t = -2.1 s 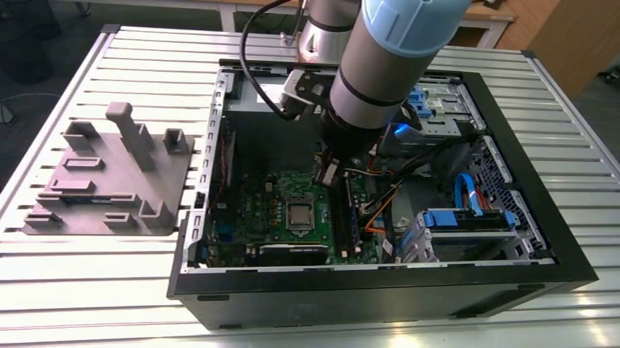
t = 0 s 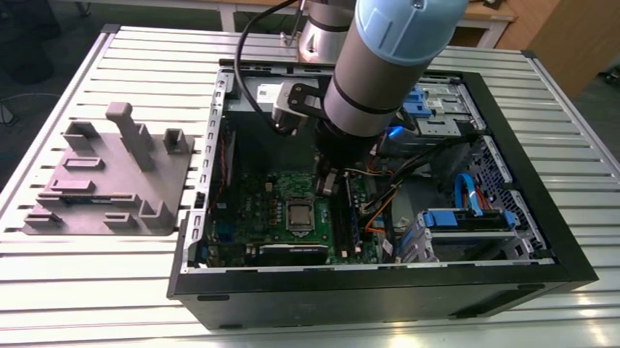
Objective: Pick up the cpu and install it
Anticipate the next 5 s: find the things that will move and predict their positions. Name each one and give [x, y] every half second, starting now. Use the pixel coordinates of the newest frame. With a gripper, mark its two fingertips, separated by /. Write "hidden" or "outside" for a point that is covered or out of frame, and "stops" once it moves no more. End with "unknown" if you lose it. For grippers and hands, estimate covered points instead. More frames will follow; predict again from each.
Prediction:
gripper: [322, 186]/[322, 186] [324, 187]/[324, 187] [325, 188]/[325, 189] [325, 197]/[325, 198] [325, 197]/[325, 198] [325, 197]/[325, 198] [325, 197]/[325, 198] [325, 201]/[325, 201] [325, 203]/[325, 204] [324, 206]/[324, 206] [324, 208]/[324, 208]

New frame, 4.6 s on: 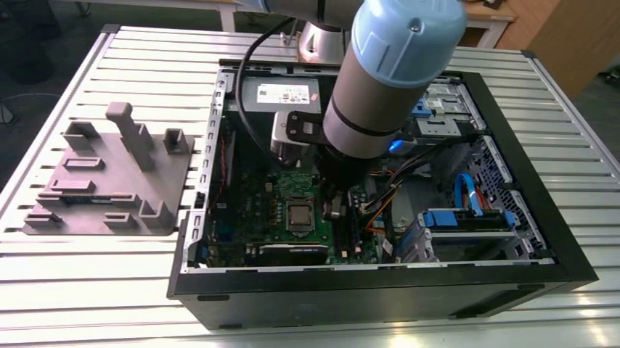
gripper: [324, 207]/[324, 207] [324, 208]/[324, 209] [324, 211]/[324, 211] [323, 212]/[323, 212] [324, 215]/[324, 215] [323, 217]/[323, 217] [323, 219]/[323, 219] [323, 222]/[323, 222] stops

